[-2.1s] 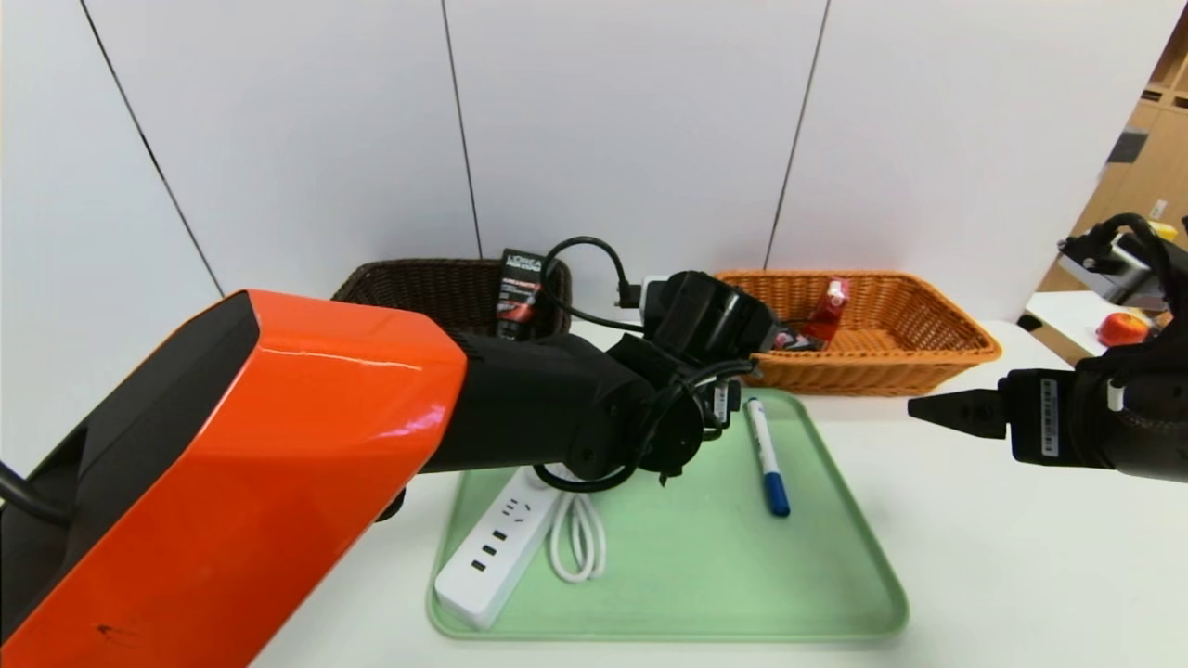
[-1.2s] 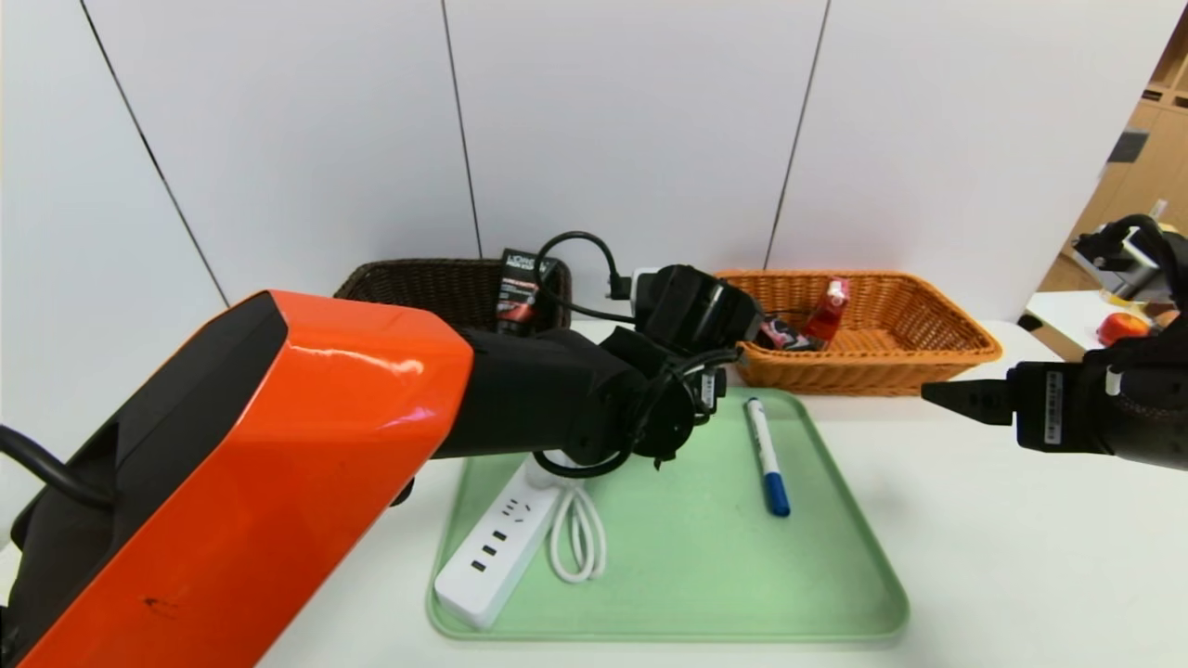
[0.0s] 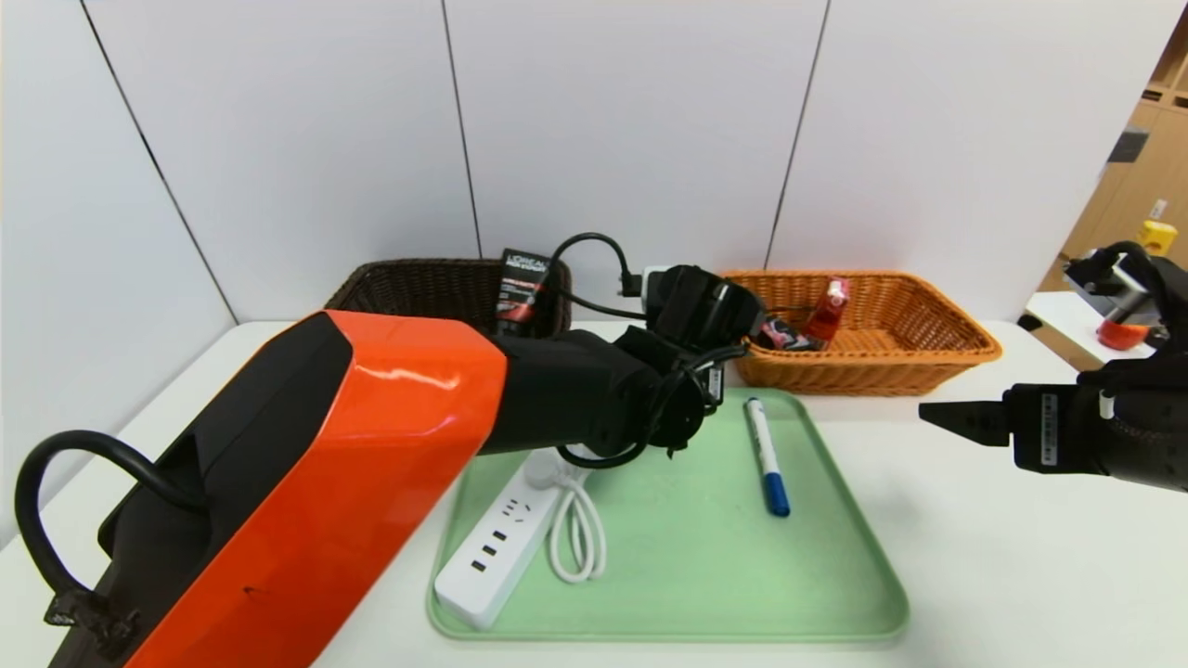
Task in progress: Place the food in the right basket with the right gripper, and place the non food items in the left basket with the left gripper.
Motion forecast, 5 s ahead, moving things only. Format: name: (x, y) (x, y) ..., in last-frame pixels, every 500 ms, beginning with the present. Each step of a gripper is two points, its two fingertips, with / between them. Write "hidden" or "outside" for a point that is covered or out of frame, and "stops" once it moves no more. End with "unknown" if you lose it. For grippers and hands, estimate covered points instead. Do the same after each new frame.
white bottle: hidden hidden (678, 315) (576, 192) (418, 141) (376, 163) (381, 204) (385, 244) (420, 272) (463, 297) hidden
left gripper: (659, 393)/(707, 382) (661, 375)/(707, 367) (656, 327)/(707, 318) (550, 196)/(599, 182) (399, 153)/(444, 140) (361, 176)/(402, 164) (367, 214)/(404, 203) (374, 252)/(406, 243) (376, 240)/(419, 230) (378, 216)/(435, 205) (430, 317)/(516, 286)
right gripper: (919, 414)/(923, 408) (919, 420)/(923, 414) (919, 421)/(923, 416) (911, 409)/(915, 404) (903, 411)/(906, 405) (898, 414)/(902, 408) stops

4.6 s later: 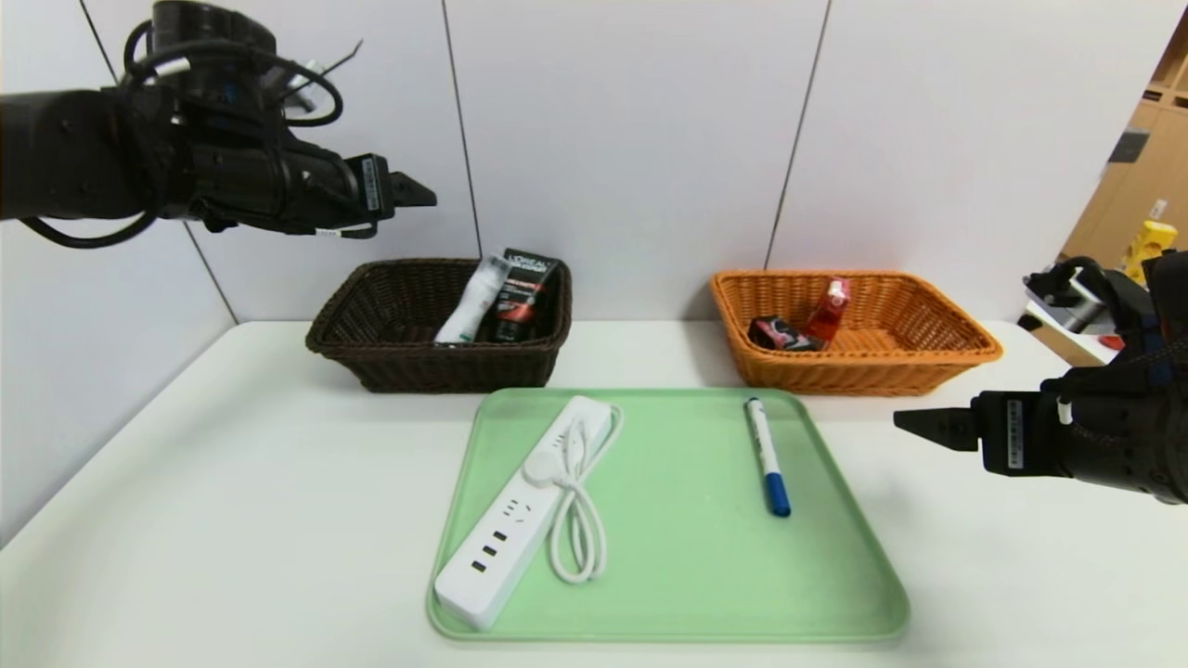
left gripper: (379, 212)/(438, 200) (442, 344)/(536, 307) (488, 471)/(607, 421) (560, 507)/(668, 457) (581, 538)/(687, 494) (593, 540)/(695, 499) (597, 545)/(698, 507) (595, 541)/(696, 502) (589, 537)/(693, 498) (588, 540)/(692, 504) (592, 546)/(695, 511)

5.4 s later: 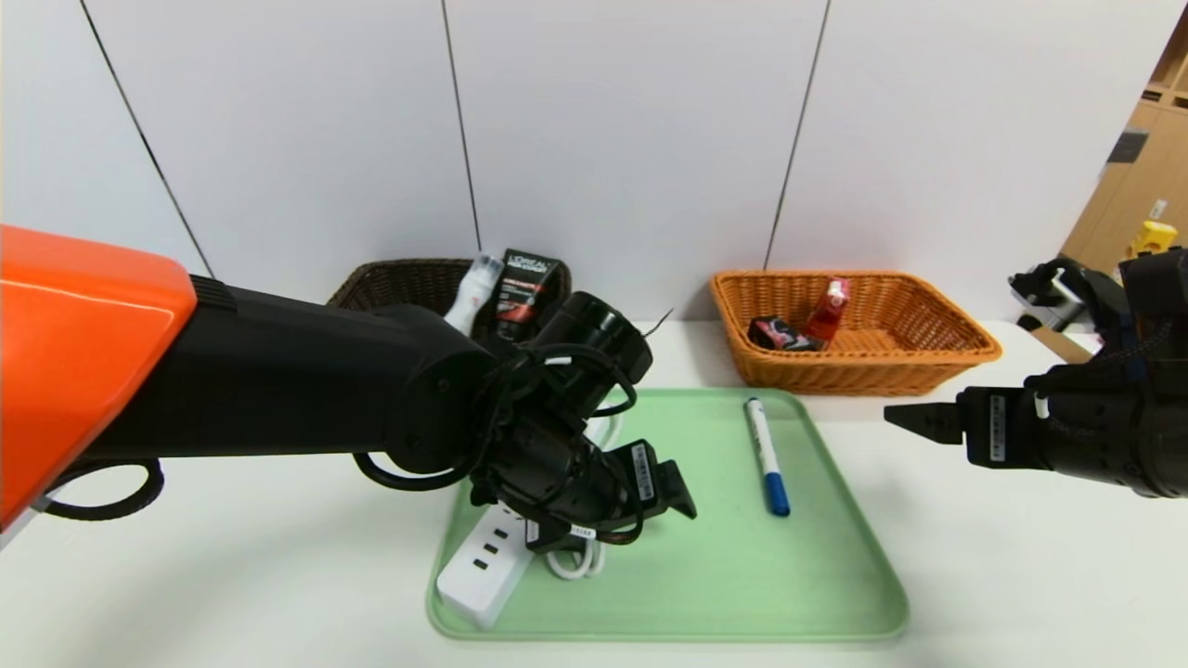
white power strip: (533, 510) (541, 510) (555, 510) (558, 496) (570, 435) (508, 274) (430, 197) (428, 241) (426, 285) (408, 327) (408, 327)
left gripper: (590, 549)/(696, 518) (602, 547)/(672, 528) (618, 549)/(646, 538) (608, 515)/(636, 502) (587, 431)/(614, 418) (498, 300)/(520, 289) (390, 244)/(409, 241) (388, 263)/(404, 257) (387, 283)/(398, 273) (410, 302)/(392, 256) (458, 288)/(483, 262)
right gripper: (884, 416)/(887, 410) (884, 416)/(887, 410) (887, 416)/(891, 410) (886, 416)/(889, 410) (887, 414)/(891, 408) (887, 414)/(891, 408) (885, 414)/(889, 409) (882, 418)/(886, 413) (880, 423)/(883, 417) (880, 426)/(884, 420) (911, 408)/(915, 403)

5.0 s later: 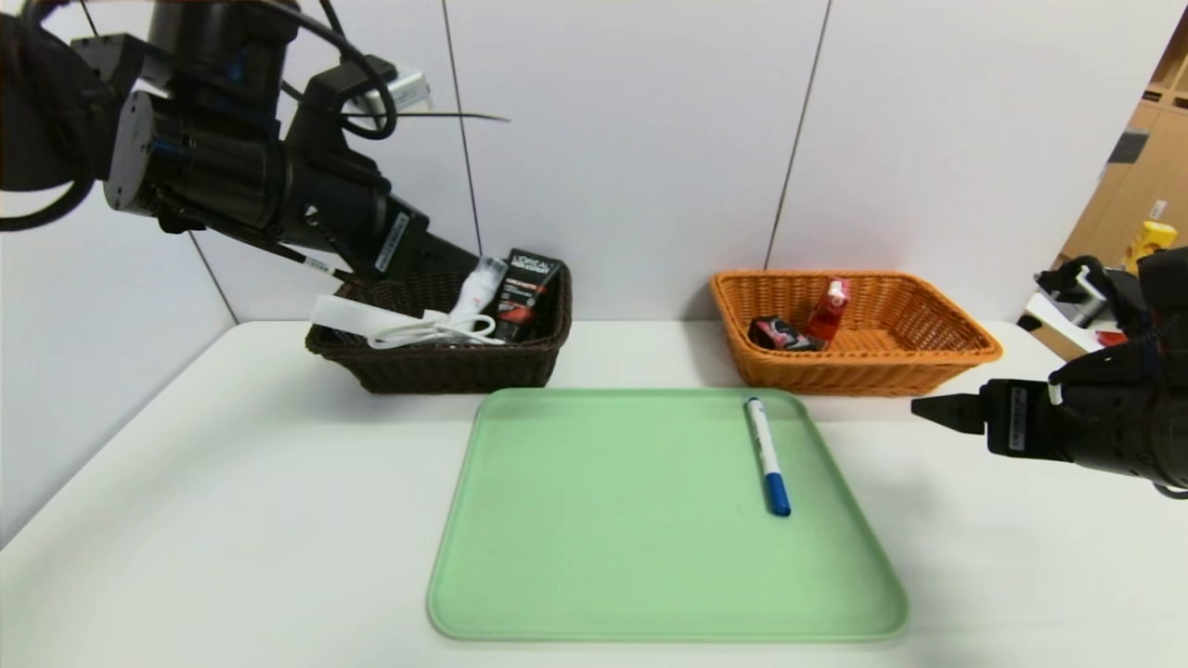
left gripper: (458, 288)/(483, 262) (591, 350)/(665, 340) (770, 423)/(846, 405) (784, 491)/(863, 477) (783, 520)/(858, 512) (772, 515)/(837, 512) (764, 503)/(813, 501) (759, 489)/(793, 487) (759, 481)/(784, 479) (761, 473)/(784, 471) (764, 465)/(788, 463)
right gripper: (911, 408)/(915, 403) (954, 395)/(958, 389) (954, 417)/(958, 412) (965, 438)/(969, 433) (967, 451)/(971, 445) stops

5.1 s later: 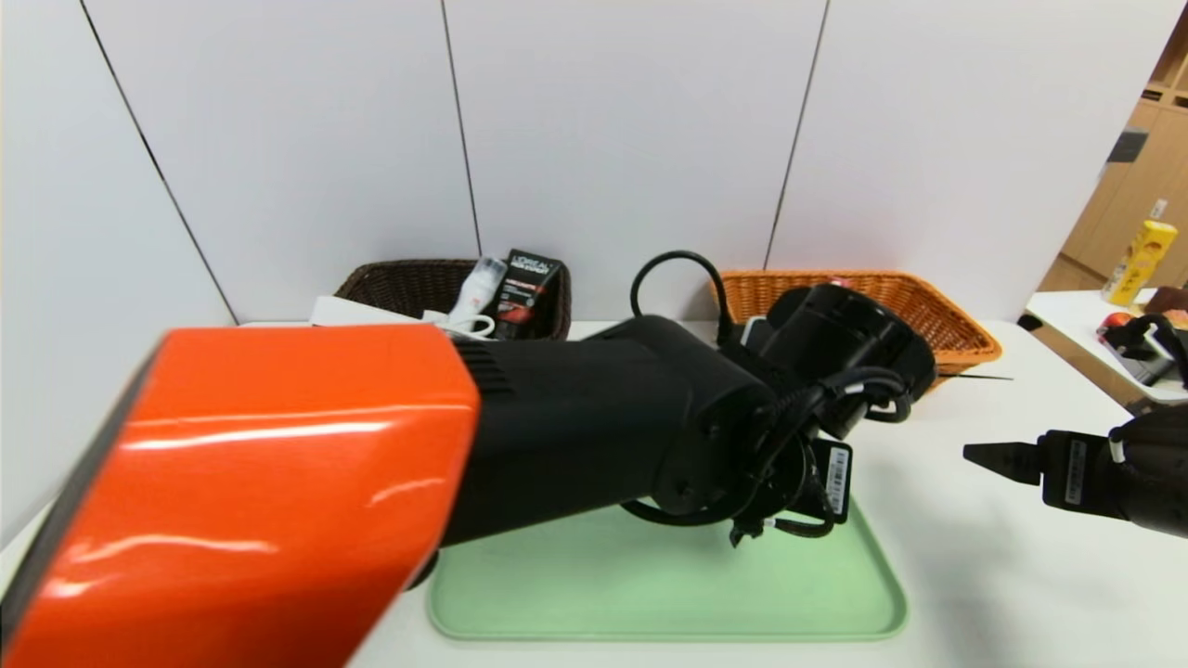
white marker with blue cap: hidden (669, 343) (500, 248) (448, 279) (443, 296) hidden hidden hidden hidden hidden hidden
left gripper: (765, 464)/(789, 462) (659, 340)/(688, 335) (490, 246)/(517, 239) (434, 280)/(465, 268) (417, 304)/(461, 278) (388, 279)/(454, 251) (328, 210)/(361, 198) (69, 279)/(86, 271) outside outside outside
right gripper: (962, 455)/(965, 447) (957, 461)/(960, 454) (952, 463)/(956, 457) (950, 463)/(953, 458) (953, 462)/(957, 457) (958, 458)/(962, 451) (982, 438)/(986, 432) (1066, 468)/(1071, 458) outside outside outside

